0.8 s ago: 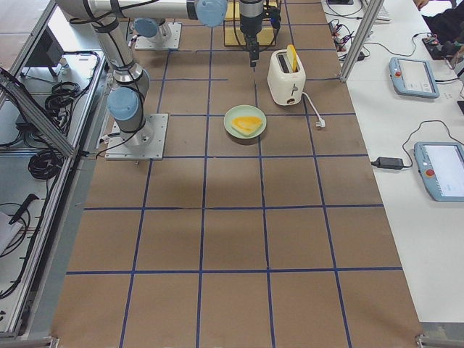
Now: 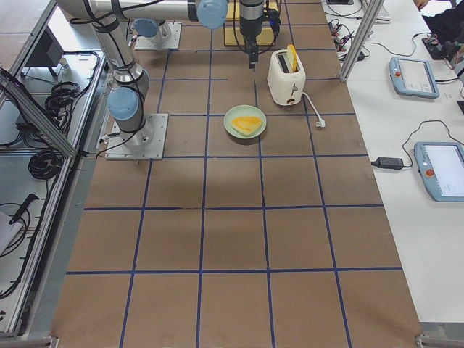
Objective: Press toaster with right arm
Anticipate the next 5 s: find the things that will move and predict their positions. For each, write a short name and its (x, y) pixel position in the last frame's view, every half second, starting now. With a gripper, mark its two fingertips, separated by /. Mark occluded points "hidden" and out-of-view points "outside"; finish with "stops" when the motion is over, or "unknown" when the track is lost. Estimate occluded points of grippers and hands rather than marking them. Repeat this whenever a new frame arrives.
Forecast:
black robot gripper: (251, 68)/(254, 68) (264, 75)/(267, 75) (277, 82)/(280, 82) (292, 88)/(295, 88) (295, 91)/(298, 91) (296, 92)/(299, 92) (295, 91)/(298, 91) (295, 89)/(297, 89) (294, 90)/(297, 90) (294, 92)/(297, 92) (294, 94)/(297, 94)

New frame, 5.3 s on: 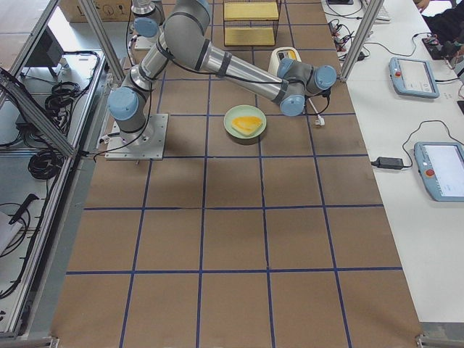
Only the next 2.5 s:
yellow bread slice: (291, 65) (291, 61) (291, 58) stops
black robot gripper: (294, 95)/(297, 95) (290, 85)/(293, 85) (286, 75)/(289, 75) (282, 65)/(285, 65) (265, 68)/(268, 68) (250, 72)/(253, 72)

